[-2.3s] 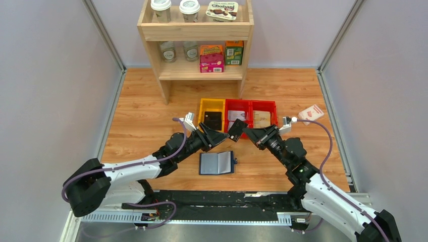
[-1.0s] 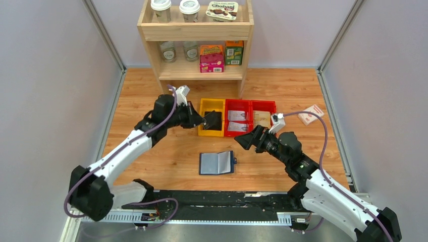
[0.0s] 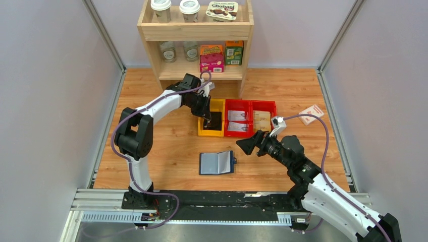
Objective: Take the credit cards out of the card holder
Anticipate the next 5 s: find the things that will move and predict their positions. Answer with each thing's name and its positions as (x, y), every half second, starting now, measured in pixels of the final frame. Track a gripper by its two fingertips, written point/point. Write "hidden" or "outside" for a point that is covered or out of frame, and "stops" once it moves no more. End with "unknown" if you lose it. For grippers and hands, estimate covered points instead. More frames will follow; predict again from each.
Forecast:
blue card holder: (217, 163) (217, 163) (217, 163) (217, 163) (217, 163) (222, 162) (228, 159) (232, 157) (237, 157) stops
robot's left gripper: (210, 119)/(211, 119) (203, 116)/(208, 118) (190, 114)/(202, 116) (165, 145)/(182, 144) (168, 152)/(184, 151) (176, 152)/(190, 151) (188, 153)/(201, 153) (199, 152)/(212, 151) (205, 149)/(218, 148) (225, 148)/(233, 147) (228, 157)/(231, 157)
robot's right gripper: (237, 142)/(249, 140) (238, 143)/(251, 142) (231, 144)/(246, 141) (204, 162)/(222, 153) (203, 170)/(219, 161) (208, 170)/(221, 162) (217, 165)/(225, 162) (222, 163)/(232, 161) (235, 159)/(238, 159) (244, 159)/(245, 160) (247, 158)/(250, 159)

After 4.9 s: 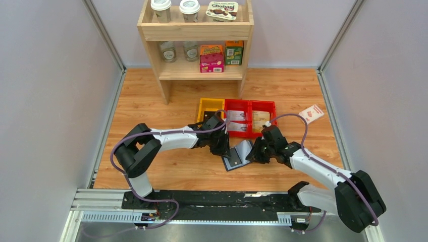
robot's left gripper: (228, 156)/(231, 156) (229, 158)/(231, 159) (225, 158)/(229, 159) (218, 152)/(227, 152) (221, 153)/(222, 153) stops
robot's right gripper: (247, 158)/(249, 159) (245, 146)/(250, 148) (237, 153)/(242, 154) (234, 156)/(238, 158) (231, 157)/(234, 159) (231, 158)/(232, 158) (232, 157)/(232, 157) (233, 152)/(236, 153) (232, 151)/(238, 153) (231, 152)/(234, 154) (231, 152)/(232, 153)

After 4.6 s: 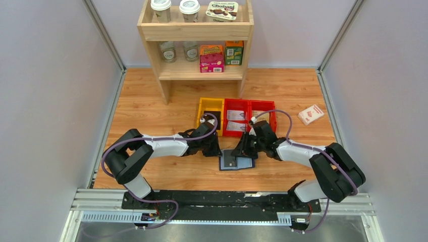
robot's right gripper: (231, 153)/(234, 154) (231, 152)/(231, 152) (232, 151)/(232, 151) (232, 151)/(233, 152) (234, 151)/(234, 151) (241, 152)/(241, 152) (241, 154)/(241, 154) (238, 154)/(238, 154) stops

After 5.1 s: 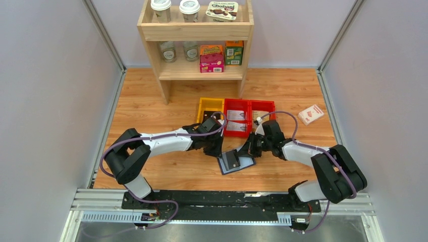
black credit card: (233, 159) (231, 158) (231, 158) (231, 159) (231, 159) (235, 156) (240, 149) (241, 139) (240, 134) (238, 131) (234, 130)
robot's left gripper: (222, 157)/(222, 157) (224, 161)/(224, 161) (226, 160)/(226, 160) (225, 160)/(225, 160) (225, 160)/(225, 160) (225, 160)/(225, 160) (219, 149)/(226, 151) (215, 143)/(224, 140) (224, 138)/(229, 134) (228, 138)/(231, 134) (231, 132)/(231, 132)
robot's right gripper: (237, 154)/(237, 154) (235, 152)/(235, 152) (234, 154)/(234, 154) (232, 152)/(235, 153) (233, 157)/(234, 158) (237, 154)/(237, 154) (243, 148)/(243, 148) (246, 138)/(246, 138) (244, 135)/(244, 135) (242, 132)/(242, 132) (238, 132)/(238, 132)

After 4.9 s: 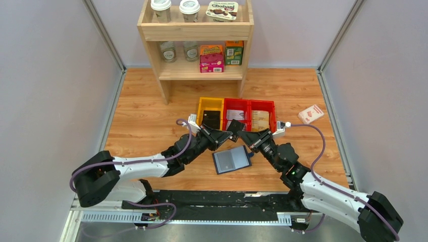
black credit card: (235, 130) (222, 129) (211, 120) stops
robot's left gripper: (231, 132)/(231, 132) (219, 130)/(219, 130) (209, 120)/(209, 120) (211, 116)/(211, 116) (208, 119)/(209, 120) (203, 110)/(206, 112) (162, 107)/(177, 110) (154, 131)/(169, 132) (156, 132)/(171, 133) (157, 132)/(171, 133) (170, 134)/(182, 135)
robot's right gripper: (238, 132)/(238, 132) (239, 134)/(244, 136) (246, 138)/(256, 139) (245, 142)/(258, 143) (245, 142)/(257, 142) (241, 142)/(255, 139) (227, 158)/(240, 151) (223, 171)/(235, 160) stops

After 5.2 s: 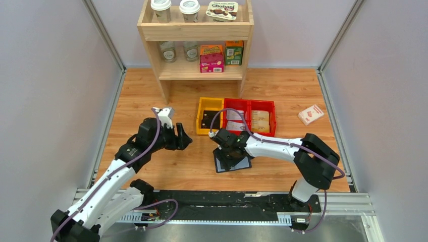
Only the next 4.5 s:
robot's left gripper: (180, 138)/(192, 140) (203, 149)/(214, 151) (223, 155)/(228, 157) (225, 158)/(227, 159) (218, 154)/(223, 155) (221, 157)/(222, 157) (221, 158)/(222, 158) (213, 155)/(216, 155) (213, 159)/(214, 159) (215, 160)/(215, 160)
robot's right gripper: (226, 168)/(234, 162) (234, 164)/(238, 162) (236, 163)/(239, 162) (249, 156)/(254, 156) (239, 147)/(245, 146) (230, 154)/(235, 155) (229, 159)/(233, 160) (225, 160)/(228, 161) stops

